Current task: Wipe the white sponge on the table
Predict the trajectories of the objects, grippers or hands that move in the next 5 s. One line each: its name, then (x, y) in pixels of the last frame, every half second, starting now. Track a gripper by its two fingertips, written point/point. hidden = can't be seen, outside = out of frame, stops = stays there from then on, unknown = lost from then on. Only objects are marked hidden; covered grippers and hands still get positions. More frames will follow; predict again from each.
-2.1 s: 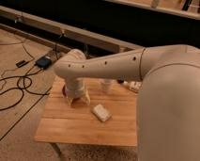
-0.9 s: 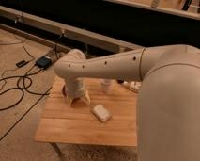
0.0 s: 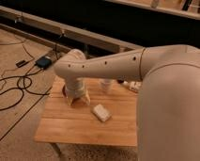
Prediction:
robot's right gripper: (70, 106)/(89, 104) (70, 106)/(89, 104) (70, 106)/(89, 104) (73, 107)/(92, 105) (79, 110)/(96, 107) (82, 112)/(98, 109) (83, 115)/(99, 110) (85, 115)/(100, 110) (86, 115)/(102, 110) (90, 114)/(100, 110) (97, 111)/(98, 111)

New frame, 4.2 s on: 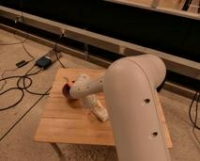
white sponge: (102, 113) (102, 113) (103, 113) (103, 113) (102, 112) (95, 112) (88, 119) (96, 125) (106, 125) (116, 122) hidden
robot's right gripper: (87, 115)/(102, 110) (93, 112)/(99, 111) (97, 111)/(98, 111) (99, 111)/(101, 111) (97, 110)/(98, 110) (89, 109)/(91, 109) (83, 116)/(84, 115) (91, 122)/(93, 121) (105, 121)/(106, 121) (116, 117)/(117, 117) (113, 109)/(114, 109)

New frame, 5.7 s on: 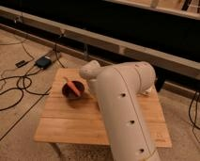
white sponge: hidden (93, 106) (91, 114) (98, 116) (110, 115) hidden hidden hidden (97, 109) (95, 115) (97, 122)
robot's right gripper: (97, 102)/(98, 102) (88, 105)/(89, 105) (88, 113)/(89, 113) (94, 113)/(96, 113) (109, 111)/(110, 111) (114, 110)/(115, 110) (106, 106)/(107, 106) (94, 104)/(96, 103) (88, 107)/(89, 107) (88, 113)/(89, 113) (93, 118)/(94, 118)

